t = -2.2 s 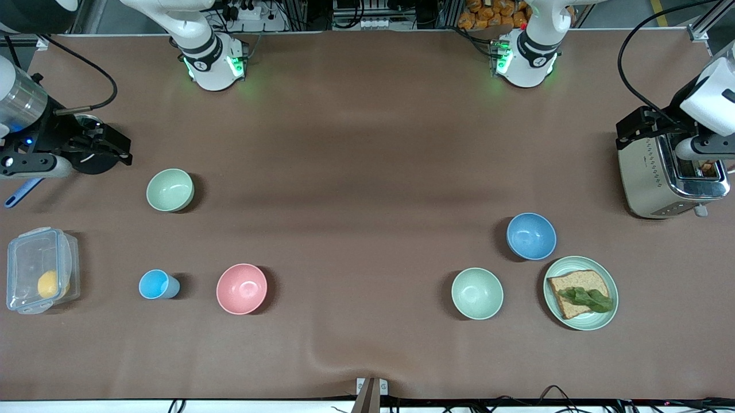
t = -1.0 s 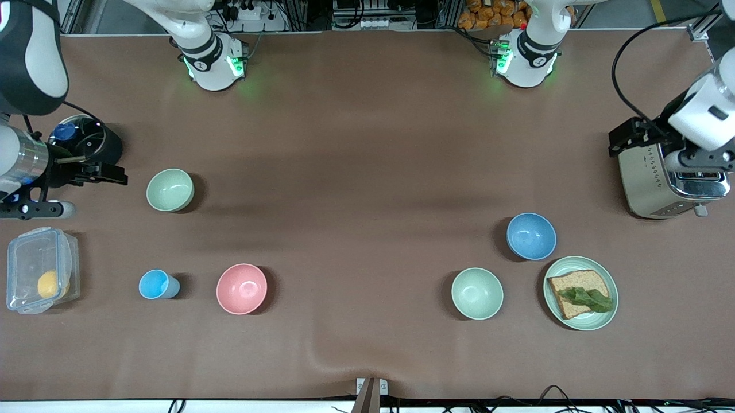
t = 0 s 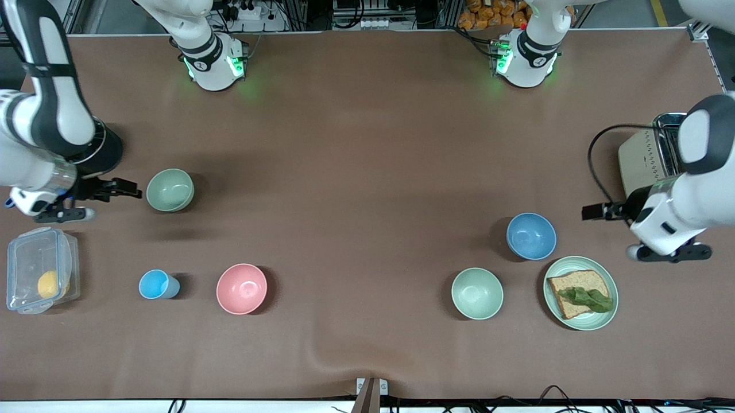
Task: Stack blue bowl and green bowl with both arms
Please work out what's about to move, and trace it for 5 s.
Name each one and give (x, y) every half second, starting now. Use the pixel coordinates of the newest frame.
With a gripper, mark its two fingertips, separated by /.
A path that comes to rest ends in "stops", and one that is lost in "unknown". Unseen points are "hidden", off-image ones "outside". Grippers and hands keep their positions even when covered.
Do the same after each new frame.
green bowl: (170, 190) (170, 190) (170, 190) (170, 190) (169, 188) (184, 185) (234, 183) (290, 182) (345, 182) (362, 183) (363, 185)
blue bowl: (531, 236) (531, 236) (531, 236) (531, 237) (530, 240) (532, 243) (540, 247) (518, 242) (457, 224) (447, 220) (428, 209)
robot's left gripper: (585, 216)/(625, 214) (559, 235)/(593, 231) (546, 233)/(577, 229) (535, 235)/(564, 232) (539, 239)/(553, 238) (557, 247)/(559, 246) (572, 253)/(574, 253) (531, 238)/(532, 237) (473, 223)/(474, 222) (463, 219)/(465, 218) (449, 212)/(451, 212)
robot's right gripper: (109, 198)/(139, 195) (119, 198)/(146, 193) (135, 198)/(154, 195) (146, 196)/(153, 195) (149, 194)/(150, 194) (150, 188)/(151, 188) (198, 181)/(200, 182) (267, 177)/(268, 177) (325, 174)/(326, 175) (346, 174)/(347, 174) (344, 178)/(351, 183)

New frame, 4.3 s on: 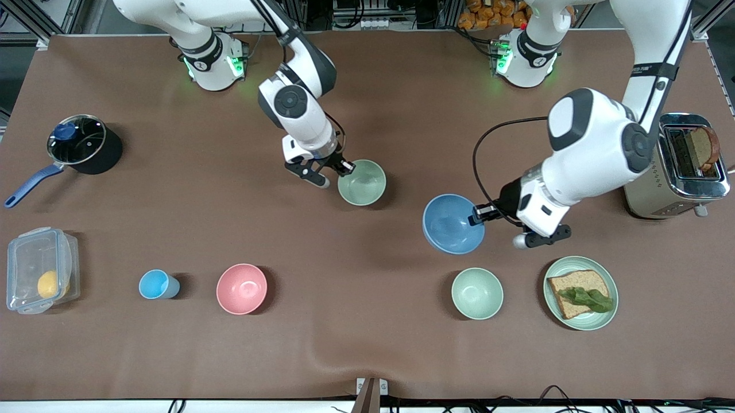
blue bowl: (452, 224) (434, 213) (416, 201) (393, 185) (377, 177) (368, 179) (365, 182) stops
robot's left gripper: (471, 222)/(473, 222) (450, 213)/(452, 213) (444, 207)/(446, 207) (413, 183)/(415, 183) (391, 169)/(393, 169) (386, 178)/(388, 177) (385, 179)/(387, 179) (383, 183)/(385, 182) (376, 184)/(389, 183) (375, 198)/(405, 192) (424, 236)/(455, 222)
robot's right gripper: (341, 173)/(343, 174) (346, 177)/(349, 178) (326, 180)/(343, 196) (316, 187)/(327, 213) (328, 190)/(335, 216) (335, 187)/(341, 214) (335, 187)/(341, 214) (335, 187)/(341, 214) (335, 187)/(341, 214) (332, 185)/(339, 211) (292, 177)/(306, 203)

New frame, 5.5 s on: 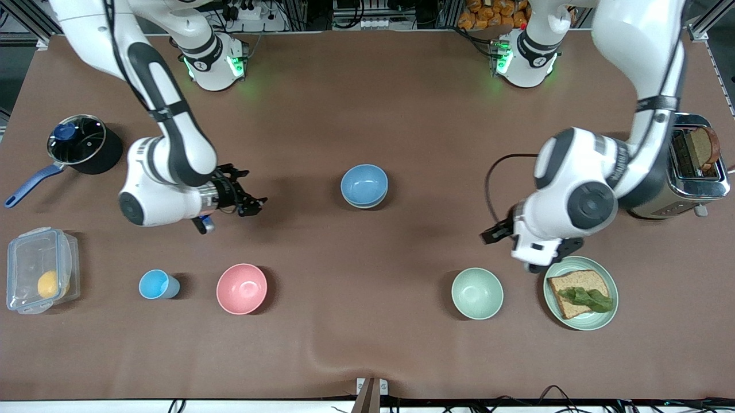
robot's left gripper: (490, 233)/(521, 215) (510, 200)/(540, 183) (516, 160)/(547, 144) (542, 173)/(575, 160) (590, 192)/(629, 191) (598, 186)/(645, 190) (568, 166)/(615, 174) (581, 144)/(631, 152) (614, 118)/(665, 123) (593, 120)/(643, 120) (575, 116)/(624, 119)
robot's right gripper: (246, 173)/(263, 198) (192, 171)/(213, 191) (142, 175)/(171, 190) (95, 191)/(132, 201) (47, 184)/(94, 184) (46, 184)/(97, 174) (44, 178)/(95, 170) (56, 170)/(105, 162) (45, 169)/(93, 163) (47, 166)/(95, 160) (51, 167)/(99, 160)

